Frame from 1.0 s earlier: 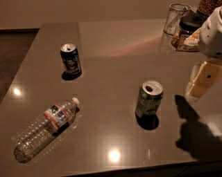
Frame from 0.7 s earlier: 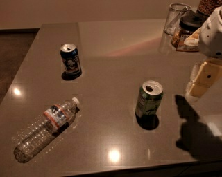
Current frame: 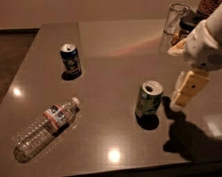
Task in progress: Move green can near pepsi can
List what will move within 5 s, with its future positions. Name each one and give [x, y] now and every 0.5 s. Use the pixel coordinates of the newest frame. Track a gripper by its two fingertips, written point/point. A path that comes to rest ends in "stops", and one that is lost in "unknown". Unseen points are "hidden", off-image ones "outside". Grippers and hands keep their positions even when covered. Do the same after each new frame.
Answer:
green soda can: [149, 101] [149, 101] [149, 101] [148, 100] [146, 99] [136, 83] [122, 62] [108, 59] [97, 59] [94, 63] [94, 64]
robot gripper: [175, 109]/[168, 52] [162, 117]/[152, 60] [155, 119]/[147, 68] [151, 115]/[144, 75] [145, 105]/[141, 82] [134, 87]/[131, 65] [120, 64]/[119, 44] [105, 59]/[105, 41] [94, 60]/[95, 43] [90, 64]/[91, 46] [90, 67]/[91, 45]

